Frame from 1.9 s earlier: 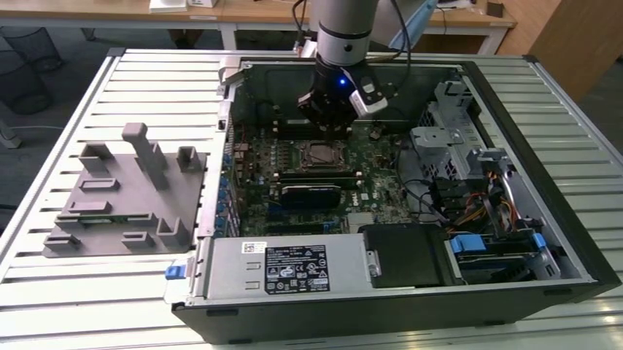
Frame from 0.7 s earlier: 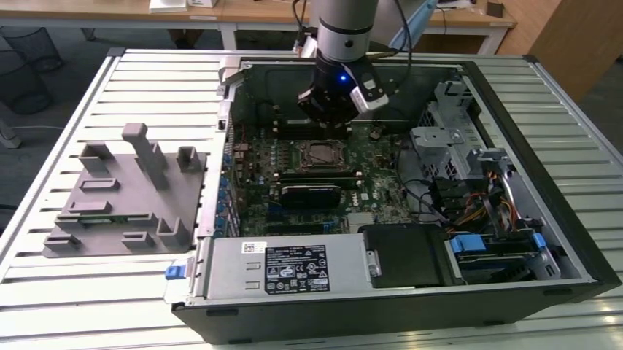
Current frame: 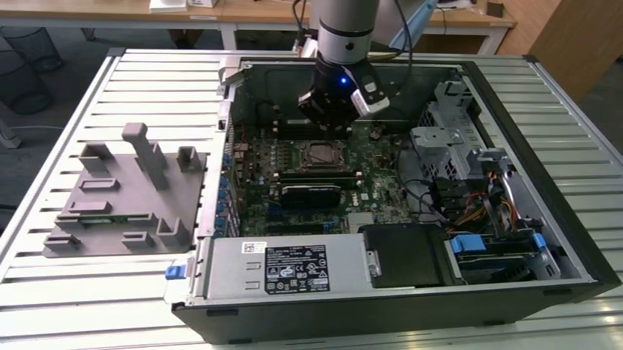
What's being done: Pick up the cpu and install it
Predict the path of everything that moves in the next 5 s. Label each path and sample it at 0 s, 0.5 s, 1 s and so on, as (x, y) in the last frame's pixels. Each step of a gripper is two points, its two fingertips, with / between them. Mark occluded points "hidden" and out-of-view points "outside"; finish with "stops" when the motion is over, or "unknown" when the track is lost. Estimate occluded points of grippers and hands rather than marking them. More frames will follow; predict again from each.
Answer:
gripper: (328, 141)/(327, 141) (328, 143)/(328, 143) (329, 146)/(328, 146) (329, 146)/(328, 146) (330, 141)/(329, 141) (330, 139)/(329, 139) (331, 143)/(330, 143) (331, 146)/(330, 146) (328, 148)/(327, 148) (329, 153)/(328, 153) (329, 157)/(329, 157)

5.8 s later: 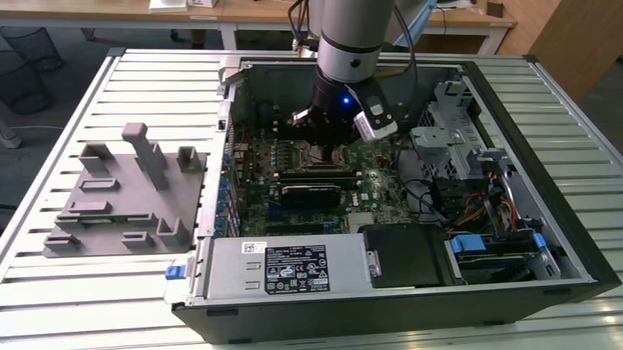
gripper: (325, 162)/(325, 162) (321, 165)/(320, 165) (318, 167)/(317, 167) (316, 169)/(315, 169) (314, 171)/(313, 171) (312, 172)/(311, 172) (311, 172)/(310, 172) (308, 174)/(308, 174) stops

